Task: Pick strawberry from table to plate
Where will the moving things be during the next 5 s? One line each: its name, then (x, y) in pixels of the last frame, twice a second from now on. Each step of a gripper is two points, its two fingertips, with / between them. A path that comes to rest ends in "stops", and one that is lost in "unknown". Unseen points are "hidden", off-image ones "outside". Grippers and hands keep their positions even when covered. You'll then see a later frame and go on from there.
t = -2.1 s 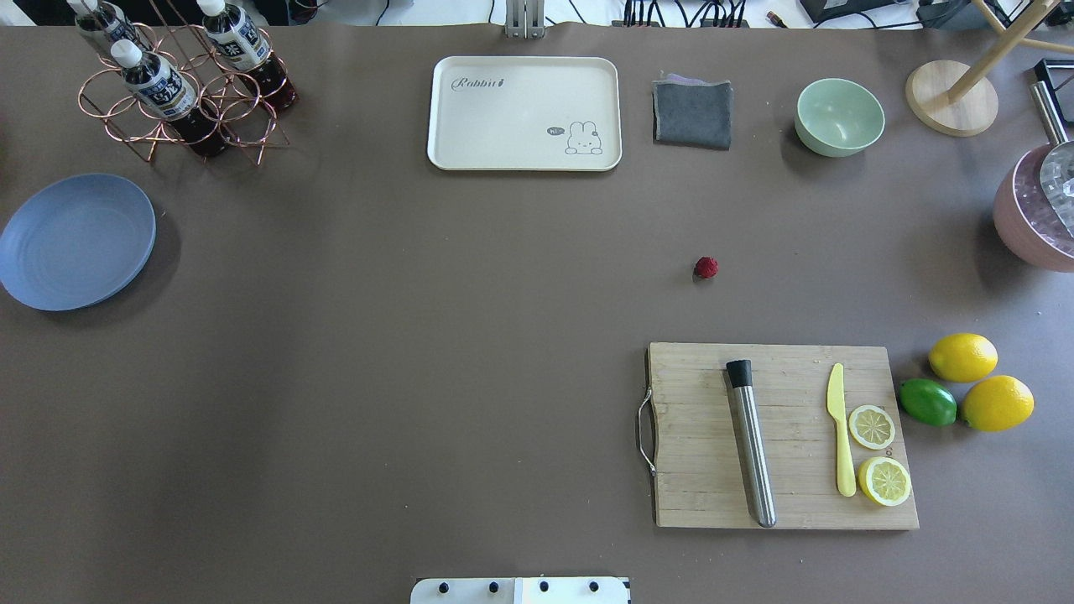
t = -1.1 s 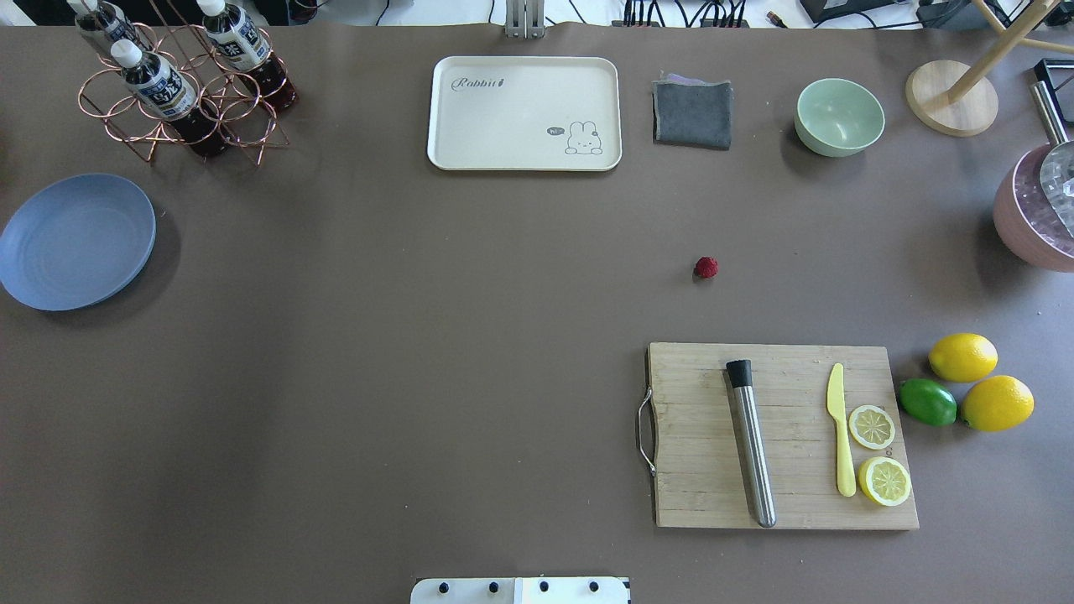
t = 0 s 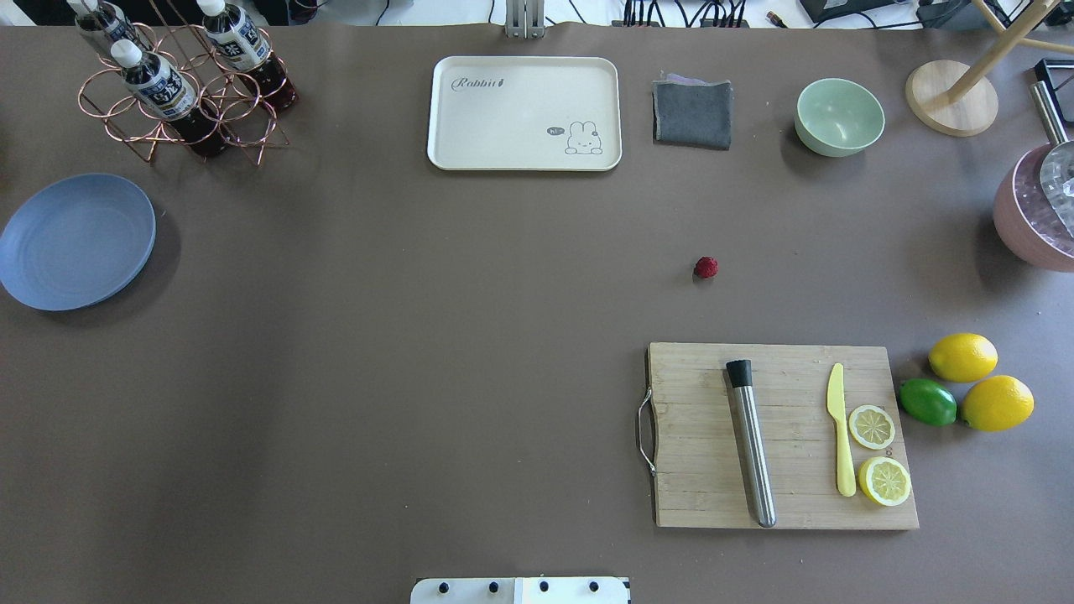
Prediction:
robot's left gripper: outside outside outside outside outside outside outside outside/(11, 250) outside/(26, 243) stops

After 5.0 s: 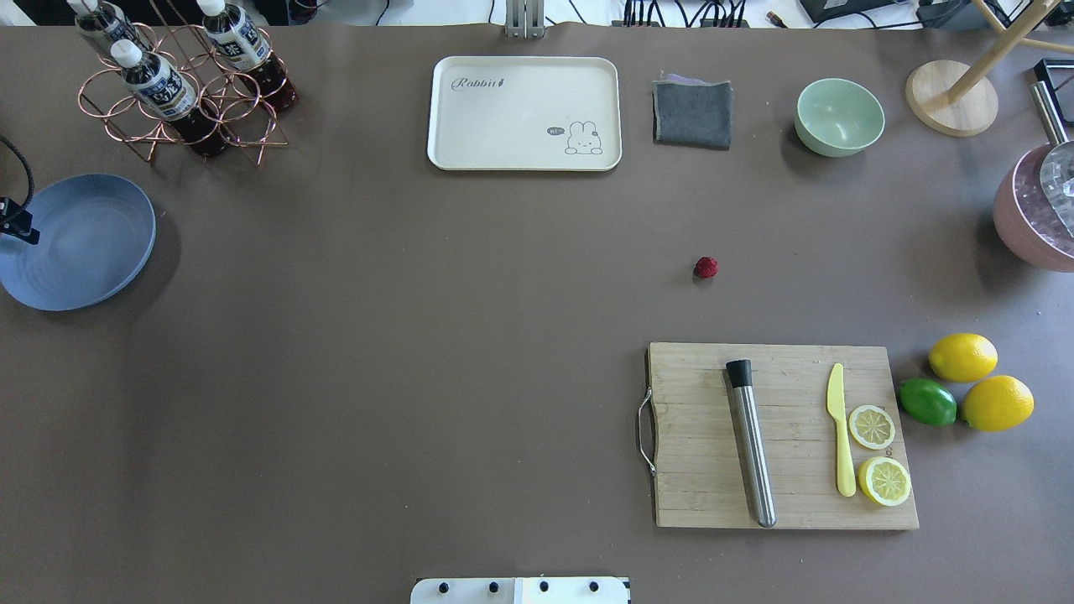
blue round plate: (77, 242) (97, 234) (163, 198) (263, 217) (443, 287) (503, 319) (519, 329) stops
robot's left gripper: outside/(29, 250) (23, 249)/(28, 248) (74, 210)/(77, 210) (228, 256)/(231, 255) (393, 327)/(395, 326) (436, 349)/(439, 348) (425, 352)/(457, 341) (358, 304)/(414, 283) (201, 267)/(260, 260) (29, 263)/(92, 267) outside/(44, 273)
robot's right gripper: outside outside outside outside outside outside outside (979, 196)/(1039, 198) (781, 216)/(847, 219) (681, 247)/(740, 248) (673, 266)/(726, 264)

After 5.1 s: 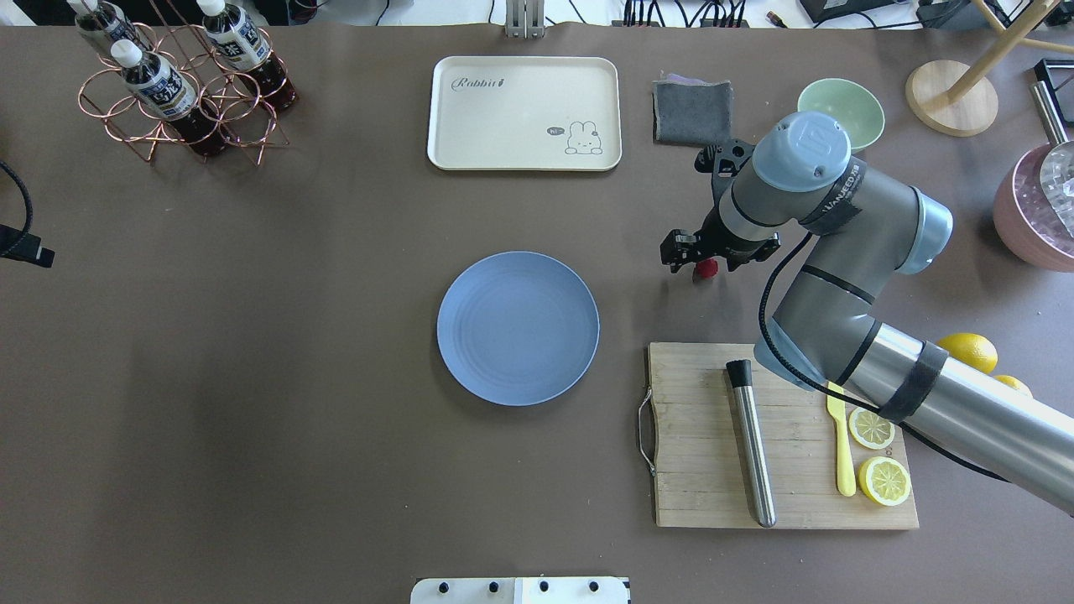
small red strawberry: (706, 268) (706, 268) (659, 274) (607, 280) (571, 304) (522, 339) (520, 328) stops
robot's left gripper: outside/(43, 273) outside/(42, 274) outside/(42, 274) outside/(43, 274) outside/(42, 275) outside/(42, 274) outside/(42, 275) outside/(42, 275) outside/(42, 273) outside/(5, 256) outside
robot's right gripper: (674, 268)/(725, 266) (687, 268)/(713, 266) (681, 249)/(701, 249) (587, 282)/(609, 284) (520, 343)/(541, 343) (511, 338)/(532, 338) (508, 327)/(529, 328) (503, 323)/(540, 324) (511, 283)/(573, 288) (684, 197)/(745, 201) (977, 183)/(1035, 171)

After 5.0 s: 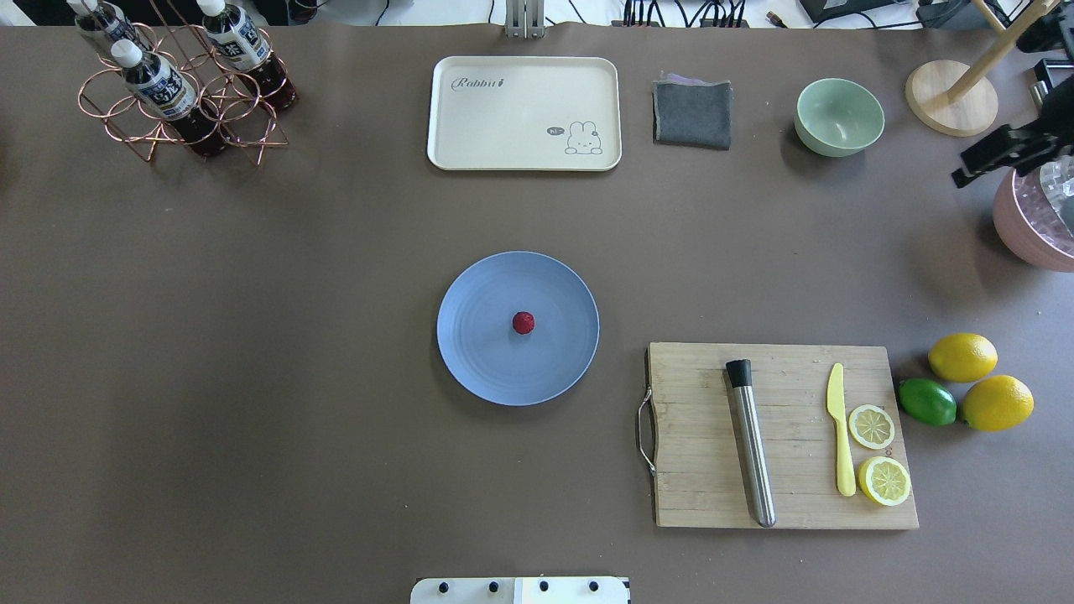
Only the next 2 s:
robot's right gripper: (969, 182)/(1026, 171) outside outside outside outside

